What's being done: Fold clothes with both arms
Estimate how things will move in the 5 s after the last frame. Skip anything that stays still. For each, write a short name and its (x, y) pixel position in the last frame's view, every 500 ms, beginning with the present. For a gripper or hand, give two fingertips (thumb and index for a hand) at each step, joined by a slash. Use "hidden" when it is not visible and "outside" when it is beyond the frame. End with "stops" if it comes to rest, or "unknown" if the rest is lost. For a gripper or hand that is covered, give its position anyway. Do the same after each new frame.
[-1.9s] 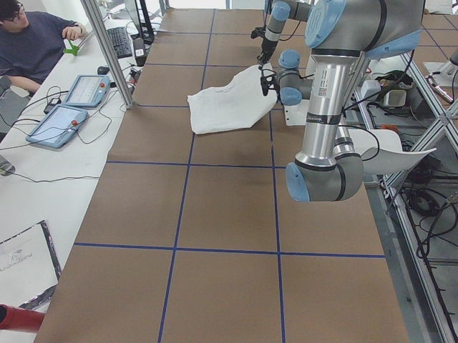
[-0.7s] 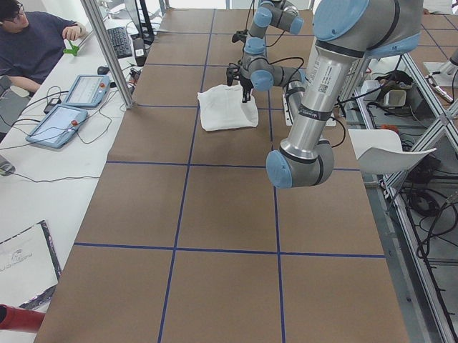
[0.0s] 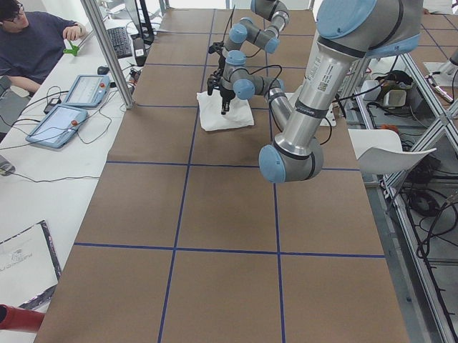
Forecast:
green-handled tool: (72, 49) (72, 49) (72, 49) (73, 49) (74, 49) (75, 49) (78, 50) (83, 52) stops
person's hand: (65, 37)/(69, 39) (64, 37)/(68, 39) (64, 37)/(68, 40) (64, 37)/(68, 40) (66, 38)/(70, 41) (68, 38)/(72, 41) (72, 40)/(77, 43) (78, 42)/(83, 46) (84, 44)/(89, 49) (85, 46)/(90, 49) (87, 47)/(91, 50)
robot's left gripper: (223, 114)/(223, 114) (217, 118)/(217, 118) (214, 122)/(215, 118) (215, 121)/(217, 108) (216, 120)/(218, 108) (217, 120)/(220, 108) (219, 118)/(223, 105) (219, 119)/(223, 106) (217, 126)/(221, 114) (208, 120)/(210, 108) (201, 119)/(204, 106)
robot's right gripper: (217, 81)/(218, 81) (209, 84)/(210, 83) (206, 88)/(208, 86) (206, 89)/(214, 82) (217, 92)/(223, 84) (219, 96)/(222, 86) (199, 99)/(203, 89) (178, 91)/(183, 80) (179, 86)/(183, 76) (183, 85)/(186, 75) (183, 84)/(187, 75)

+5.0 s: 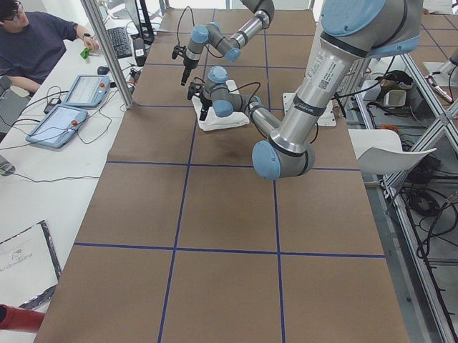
green-handled tool: (85, 52) (85, 52) (84, 51) (83, 50) (81, 50) (80, 50) (78, 50) stops
person's hand: (87, 47)/(91, 50) (86, 46)/(90, 49) (85, 45)/(90, 49) (84, 44)/(88, 48) (81, 43)/(85, 47) (78, 42)/(82, 46) (76, 42)/(80, 46) (74, 43)/(79, 47) stops
robot's left gripper: (201, 119)/(204, 106) (201, 116)/(205, 105) (203, 117)/(207, 109) (204, 118)/(207, 112) (208, 116)/(208, 115) (209, 116)/(209, 116) (202, 118)/(202, 118) (198, 121)/(198, 121) (196, 123)/(199, 115) (193, 126)/(200, 112) (185, 138)/(196, 125)
robot's right gripper: (183, 85)/(187, 75) (184, 84)/(188, 75) (185, 84)/(188, 75) (185, 84)/(188, 75) (185, 85)/(188, 75) (185, 85)/(188, 75) (185, 85)/(189, 75) (186, 86)/(189, 76) (188, 85)/(192, 76) (199, 76)/(202, 67) (201, 54)/(200, 45)

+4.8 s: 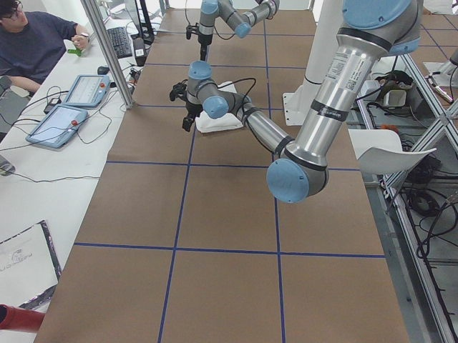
robot's left gripper: (187, 131)/(197, 118) (182, 160)/(195, 145) (191, 201)/(203, 182) (200, 232)/(210, 210) (214, 247)/(221, 222) (212, 244)/(219, 219) (208, 239)/(215, 214) (209, 238)/(216, 213) (210, 239)/(217, 215) stops
robot's right gripper: (202, 63)/(203, 54) (202, 35)/(199, 27) (214, 14)/(211, 7) (223, 8)/(221, 1) (227, 9)/(225, 2) (230, 9)/(229, 2) (231, 9)/(229, 2) stops

